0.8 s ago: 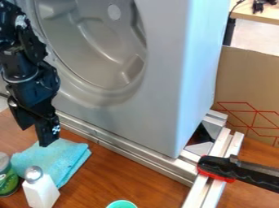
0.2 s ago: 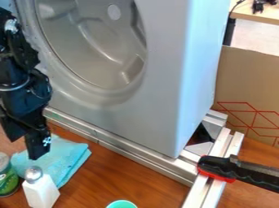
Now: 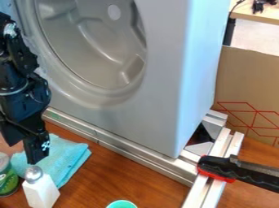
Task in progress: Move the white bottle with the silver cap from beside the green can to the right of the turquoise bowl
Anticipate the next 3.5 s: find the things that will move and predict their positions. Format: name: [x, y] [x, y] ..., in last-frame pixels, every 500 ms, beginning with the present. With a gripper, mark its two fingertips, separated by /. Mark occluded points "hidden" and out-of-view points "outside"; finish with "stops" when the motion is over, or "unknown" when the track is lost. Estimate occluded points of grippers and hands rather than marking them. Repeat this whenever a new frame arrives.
white bottle with silver cap: [40, 188] [40, 189] [38, 192] [43, 188] [118, 151] [155, 187] [165, 190] [165, 189]
black robot gripper: [34, 163]/[12, 145] [36, 179]/[15, 162] [34, 188]/[17, 173] [39, 188]/[24, 176] [110, 149]/[99, 138] [151, 186]/[140, 173] [164, 195]/[150, 177] [163, 192]/[143, 168]

